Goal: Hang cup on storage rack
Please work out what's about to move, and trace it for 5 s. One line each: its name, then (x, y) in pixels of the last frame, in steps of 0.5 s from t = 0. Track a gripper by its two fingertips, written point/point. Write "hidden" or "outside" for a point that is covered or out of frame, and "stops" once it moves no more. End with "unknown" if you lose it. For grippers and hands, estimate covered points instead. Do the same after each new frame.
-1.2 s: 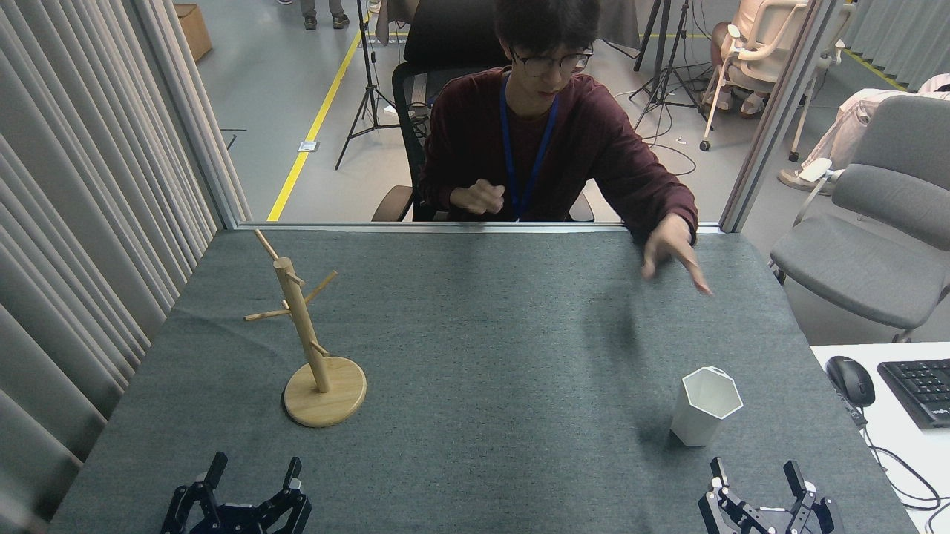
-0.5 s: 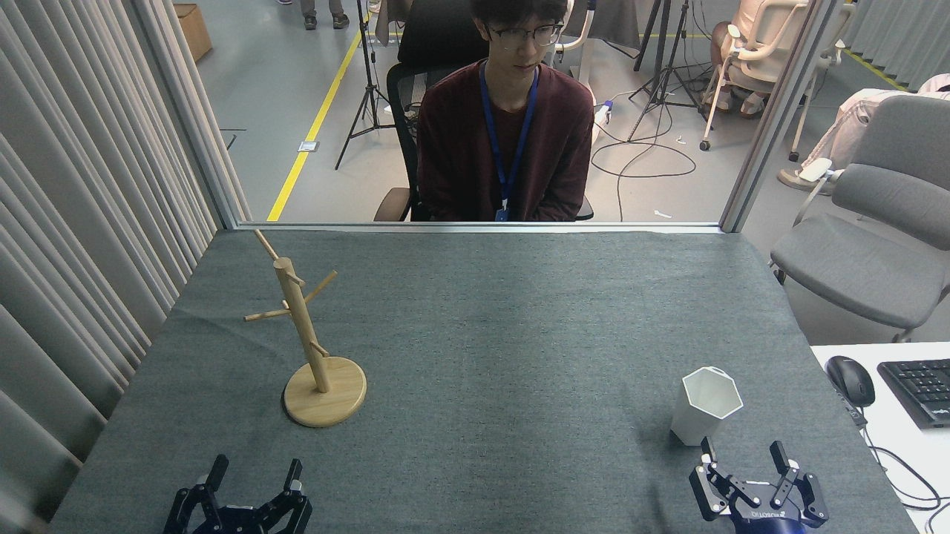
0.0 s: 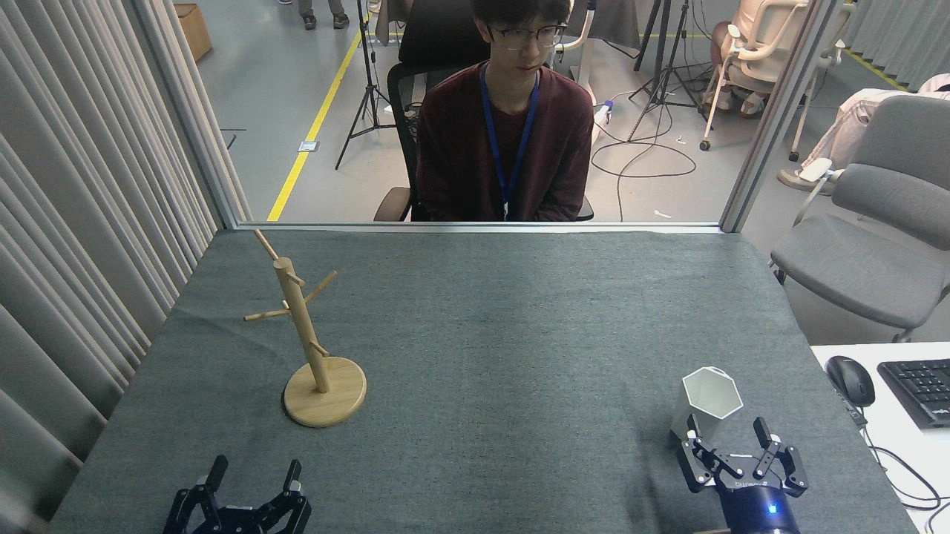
white hexagonal cup: (705, 406) (705, 406) (705, 400) (696, 366) (594, 346) (508, 365) (454, 390) (435, 408) (431, 422) (433, 416) (429, 406)
robot's left gripper: (228, 455)/(295, 457) (228, 453)/(295, 456) (228, 451)/(295, 453) (268, 421)/(333, 428) (365, 419)/(426, 440) (400, 420)/(460, 445) (407, 413)/(468, 438) (410, 411)/(471, 438) (413, 407)/(470, 431) (428, 400)/(457, 411) (424, 396)/(453, 407)
robot's right gripper: (753, 418)/(693, 417) (740, 399)/(682, 399) (717, 390)/(686, 390) (717, 352)/(685, 353) (611, 327)/(576, 335) (502, 350)/(465, 365) (463, 375)/(427, 392) (440, 391)/(404, 410) (437, 409)/(400, 428) (455, 410)/(395, 441) (473, 379)/(400, 414)

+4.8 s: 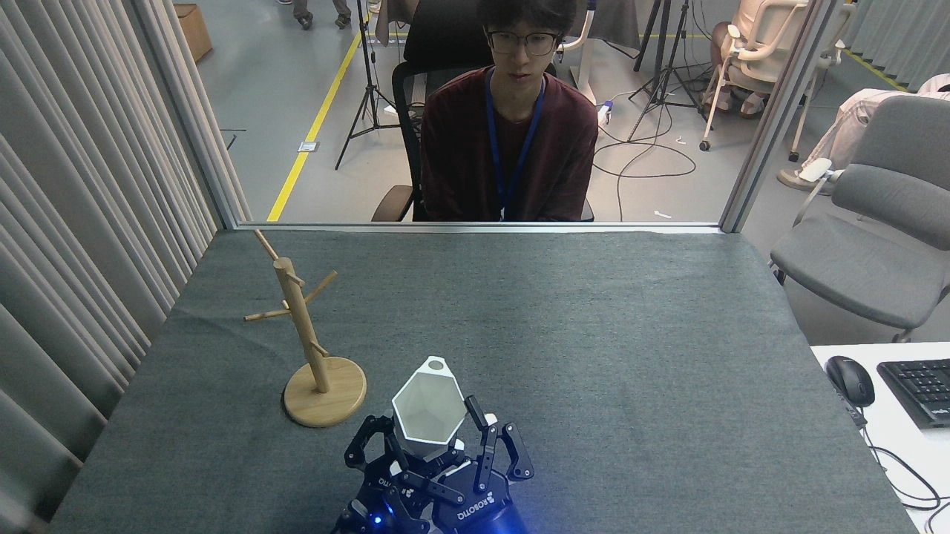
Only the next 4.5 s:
white hexagonal cup: (429, 406) (429, 405) (353, 387) (246, 349) (256, 347) (275, 347) (282, 348) stops
robot's left gripper: (425, 395)/(454, 406) (423, 393)/(451, 404) (332, 368)/(366, 377) (210, 336)/(244, 340) (223, 337)/(254, 342) (235, 338)/(297, 349) (237, 369)/(299, 382) (221, 398)/(291, 410) (244, 430)/(312, 438) (259, 431)/(328, 433)
robot's right gripper: (460, 398)/(390, 435) (676, 333)/(612, 324) (761, 448)/(695, 442) (769, 443)/(703, 439) (770, 435)/(703, 430) (767, 426)/(701, 422) (766, 426)/(700, 421) (759, 418)/(694, 416) (751, 423)/(686, 424) (752, 424)/(686, 424)

